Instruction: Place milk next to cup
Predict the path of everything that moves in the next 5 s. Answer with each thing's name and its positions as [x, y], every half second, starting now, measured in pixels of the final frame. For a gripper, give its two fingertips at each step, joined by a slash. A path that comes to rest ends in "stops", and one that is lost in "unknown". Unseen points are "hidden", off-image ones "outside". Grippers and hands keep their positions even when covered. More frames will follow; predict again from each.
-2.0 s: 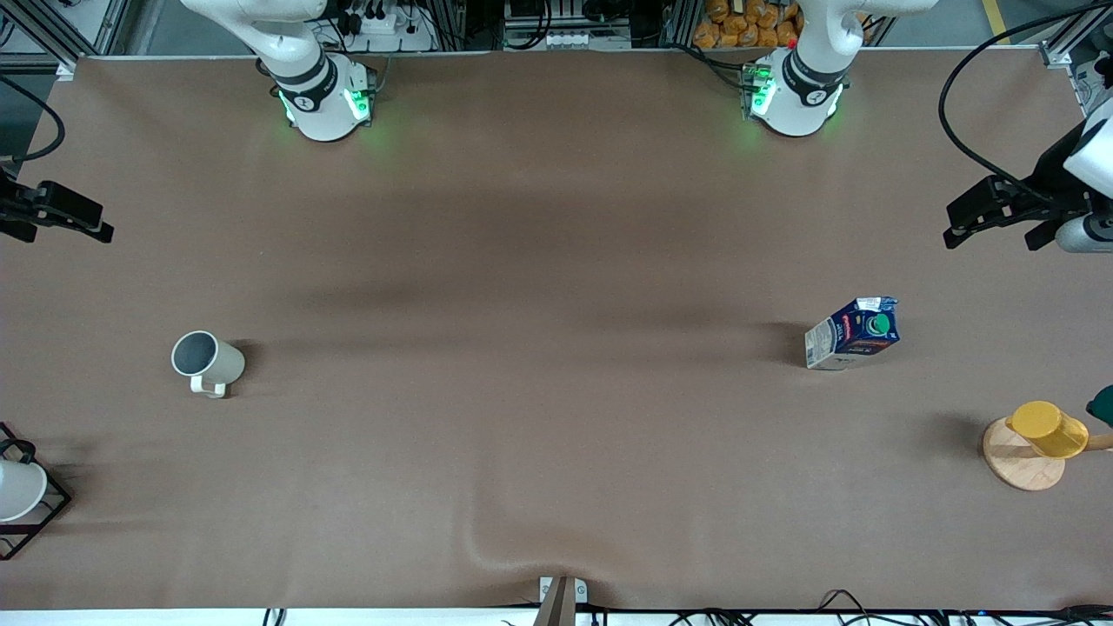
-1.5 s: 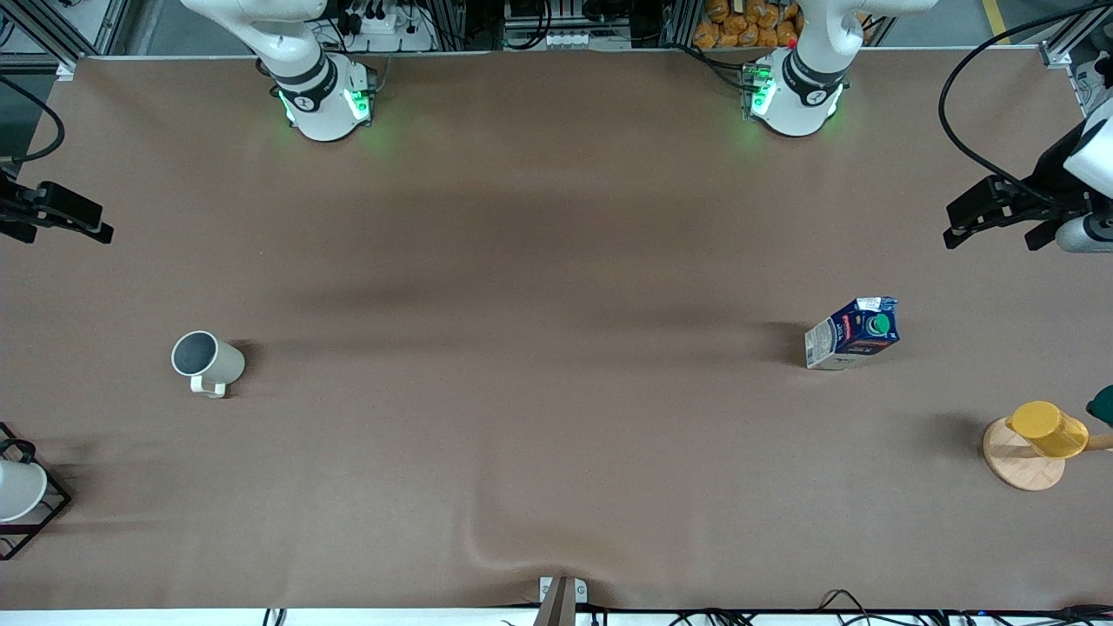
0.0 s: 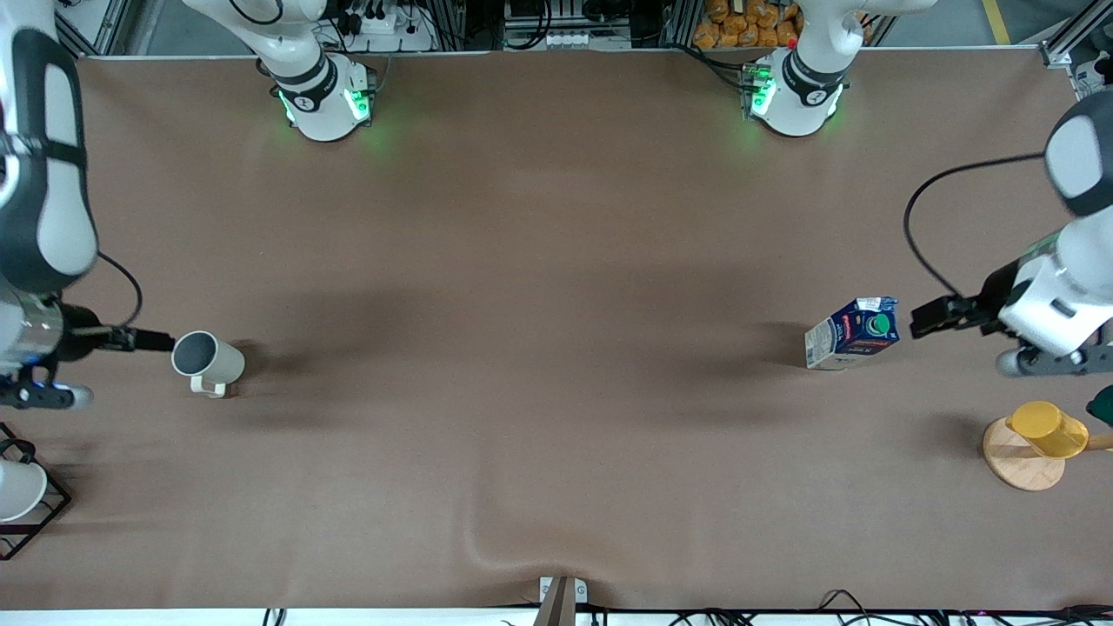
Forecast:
white mug: [209, 362] [209, 362] [209, 362] [209, 362] [212, 362] [226, 363] [241, 363] [315, 371] [426, 377] [540, 344] [607, 334]
robot's left gripper: [917, 334]/[980, 329] [862, 367]/[917, 363] [854, 340]/[907, 336] [848, 327]/[900, 323] [849, 323]/[899, 319] [855, 322]/[887, 320] [866, 325]/[894, 323] [873, 324]/[903, 321] [865, 307]/[895, 304] [852, 298]/[883, 293] [856, 296]/[887, 290]
robot's right gripper: [113, 339]/[168, 343] [146, 348]/[193, 351] [163, 342]/[209, 342] [151, 347]/[196, 346] [168, 353]/[200, 352] [205, 341]/[207, 341] [215, 350]/[217, 351] [293, 368]/[295, 368] [405, 380]/[407, 379] [514, 351]/[517, 351] [591, 329]/[595, 328]

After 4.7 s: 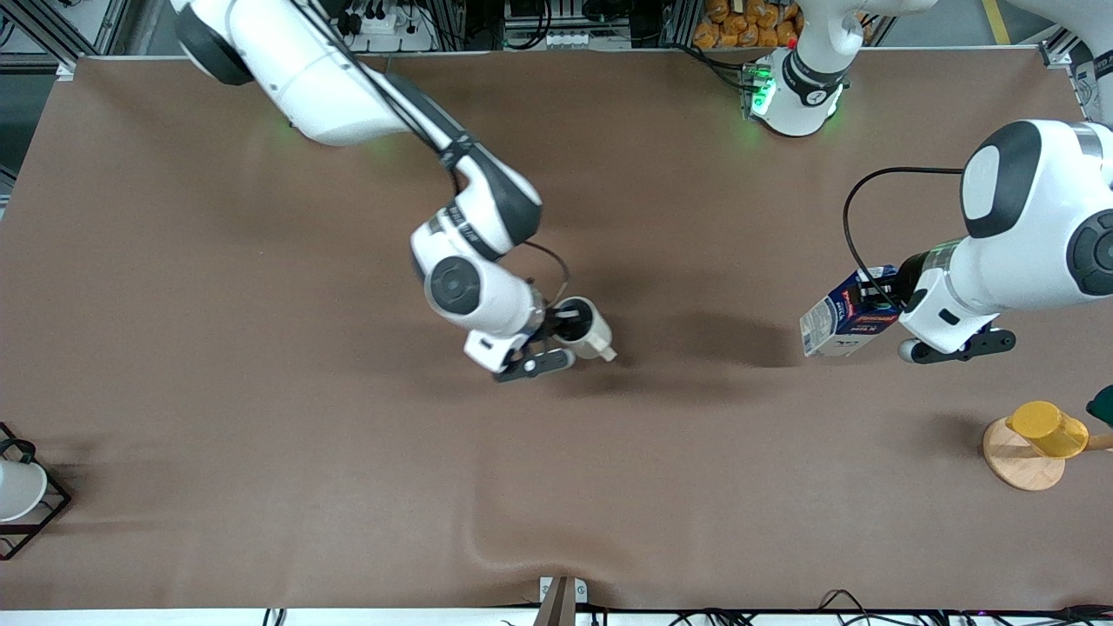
white mug: [584, 329] [621, 337] stops
blue and white milk carton: [850, 313] [852, 311] [845, 309] [786, 281] [705, 252] [636, 252] [622, 272] stops
robot's left gripper: [854, 297]/[884, 292] [856, 295]/[887, 290] [849, 293]/[880, 288] [788, 262]/[819, 255] [700, 226]/[731, 219] [624, 231]/[653, 225] [612, 256]/[639, 251] [605, 257]/[632, 253] [605, 260]/[633, 256] [605, 262]/[633, 258] [592, 265]/[642, 258]
robot's right gripper: [557, 333]/[559, 332] [584, 334]/[602, 330] [548, 327]/[594, 314] [469, 337]/[518, 323] [298, 363]/[342, 344] [194, 333]/[248, 312] [127, 280]/[196, 260] [65, 255]/[139, 242] [58, 250]/[128, 238] [64, 233]/[133, 228] [43, 230]/[113, 228]

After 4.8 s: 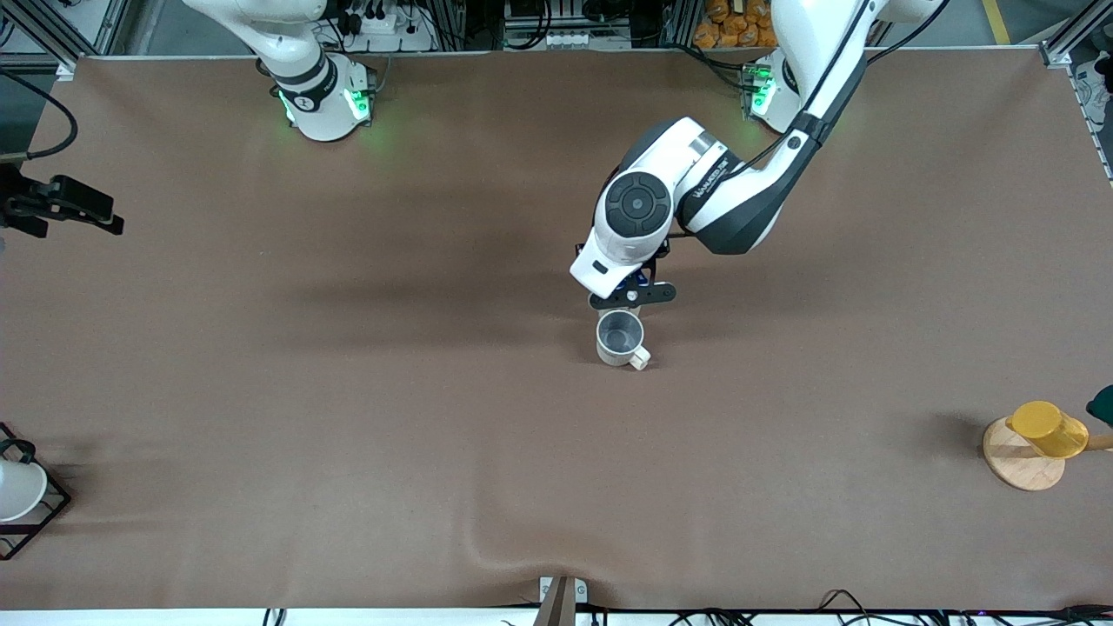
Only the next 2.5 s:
robot's left gripper: [597, 264]/[638, 259] [592, 267]/[644, 260] [665, 258]/[723, 244] [803, 278]/[866, 263] [879, 275]/[946, 259] [928, 259]/[998, 249]

